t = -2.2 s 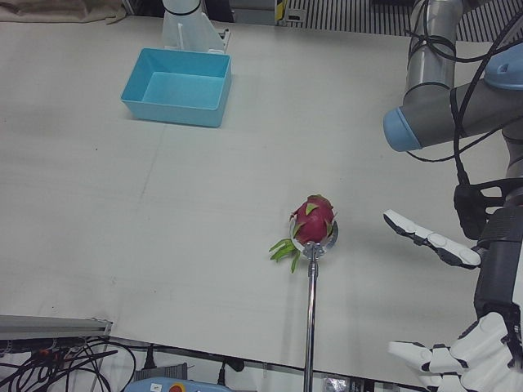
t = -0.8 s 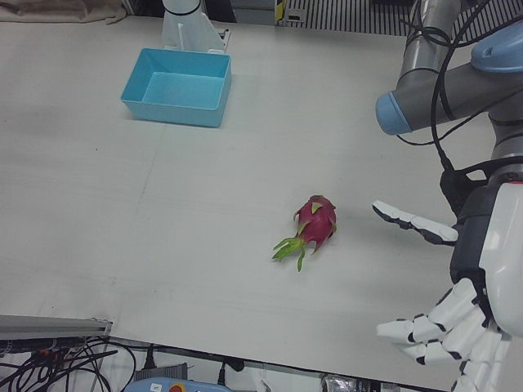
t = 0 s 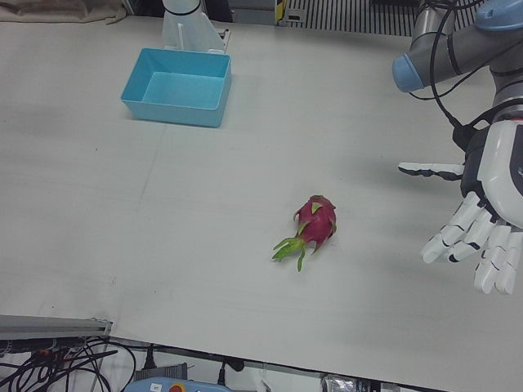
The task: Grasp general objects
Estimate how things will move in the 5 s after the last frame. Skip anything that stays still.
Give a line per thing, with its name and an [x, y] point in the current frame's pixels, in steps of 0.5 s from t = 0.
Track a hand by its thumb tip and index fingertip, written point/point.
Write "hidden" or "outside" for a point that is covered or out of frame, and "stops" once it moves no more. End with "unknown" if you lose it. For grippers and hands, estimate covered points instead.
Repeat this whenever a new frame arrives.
five-fingered robot hand: [400, 167]/[423, 258] [364, 177]/[361, 251] [329, 188]/[300, 245] [331, 179]/[315, 250] [331, 173]/[325, 254] [326, 173]/[326, 255] [314, 178]/[313, 256] [303, 182]/[301, 257] [297, 186]/[296, 257] [310, 187]/[312, 258] [303, 187]/[303, 256]

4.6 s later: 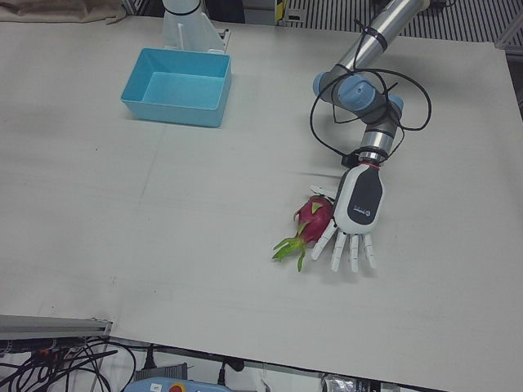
pink dragon fruit: [312, 225] [305, 225] [300, 224] [302, 223] [302, 221] [282, 210] [257, 197] [209, 162] [194, 130] [179, 100] [160, 69]
five-fingered robot hand: [311, 187]/[314, 258] [302, 187]/[302, 255] [297, 189]/[295, 251] [311, 196]/[306, 242] [311, 193]/[304, 240] [292, 183]/[281, 231] [270, 170]/[253, 219] [233, 139]/[197, 185] [221, 110]/[176, 154] [205, 85]/[159, 121] [186, 60]/[140, 88]

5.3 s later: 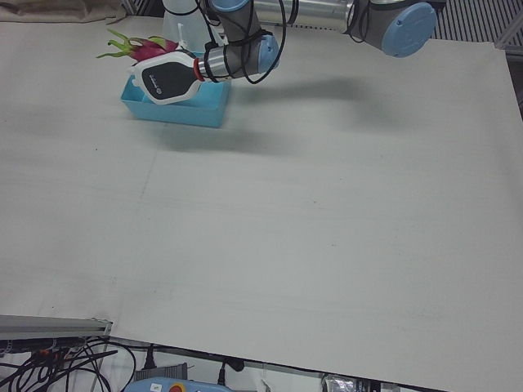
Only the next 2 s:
pink dragon fruit: [150, 53] [131, 34] [129, 32] [152, 67] [168, 91]
five-fingered robot hand: [176, 47]/[131, 70] [156, 32]/[112, 51] [160, 26]/[107, 47] [165, 23]/[107, 52] [169, 22]/[107, 56]

